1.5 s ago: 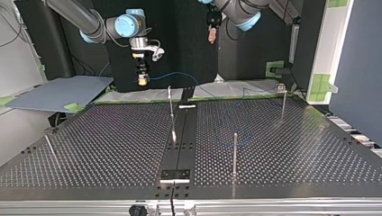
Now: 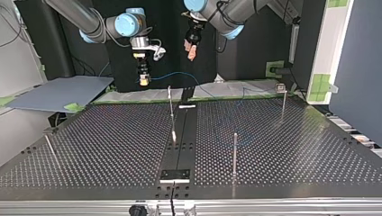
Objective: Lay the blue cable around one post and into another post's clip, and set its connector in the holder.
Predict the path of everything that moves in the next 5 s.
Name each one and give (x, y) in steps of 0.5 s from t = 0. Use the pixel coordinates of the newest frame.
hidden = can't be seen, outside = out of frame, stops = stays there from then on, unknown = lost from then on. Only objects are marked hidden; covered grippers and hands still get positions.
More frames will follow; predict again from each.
robot's left gripper: (190, 48) (190, 56) (185, 55) (179, 66) (176, 71) (178, 75) (182, 76) (181, 74) (180, 72) (181, 73) (183, 77)
robot's right gripper: (145, 81) (146, 79) (147, 79) (148, 78) (148, 79) (147, 78) (145, 77) (143, 77) (141, 76) (138, 77) (138, 80)

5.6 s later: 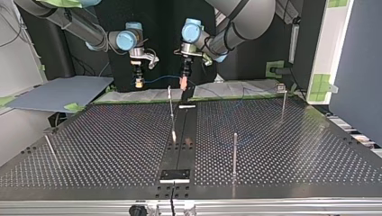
robot's left gripper: (184, 82) (184, 86) (184, 87) (181, 89) (182, 92) (183, 94) (181, 99) (180, 103) (182, 102) (182, 96) (188, 86)
robot's right gripper: (140, 83) (139, 86) (135, 89) (133, 92) (130, 93) (128, 94) (126, 96) (122, 100) stops

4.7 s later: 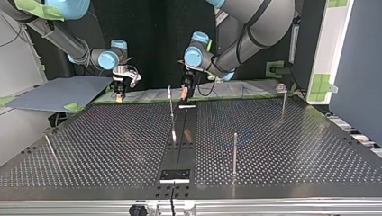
robot's left gripper: (185, 90) (187, 84) (186, 86) (184, 83) (185, 83) (185, 84) (189, 82) (200, 77) (209, 70) (215, 90) (235, 110)

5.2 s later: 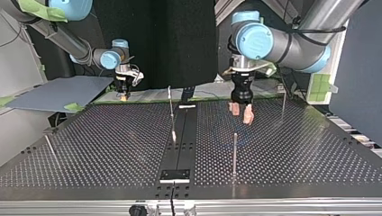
blue cable: (219, 114) (219, 114) (219, 114) (219, 114) (219, 114) (218, 114) (214, 115) (209, 115) (204, 115) (196, 115) (191, 115)
robot's left gripper: (240, 110) (250, 113) (247, 118) (247, 123) (248, 131) (263, 143) (257, 145) (253, 151) stops
robot's right gripper: (125, 97) (125, 97) (124, 98) (124, 98) (124, 98) (123, 98) (112, 104) (104, 107) (93, 111) (76, 117) (55, 117)

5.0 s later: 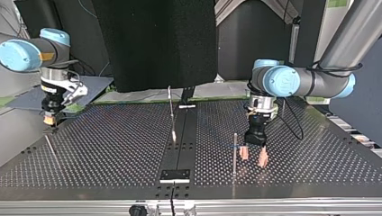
robot's right gripper: (55, 117) (40, 113) (43, 117) (43, 123) (52, 122) (53, 121) (47, 123) (45, 125) (46, 125) stops

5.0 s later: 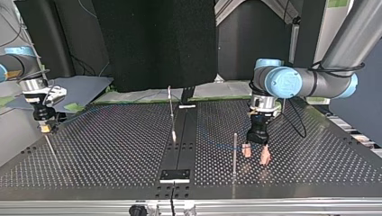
robot's left gripper: (255, 151) (255, 152) (255, 152) (255, 152) (255, 152) (255, 153) (256, 154) (256, 154) (250, 152) (243, 148) (245, 139)

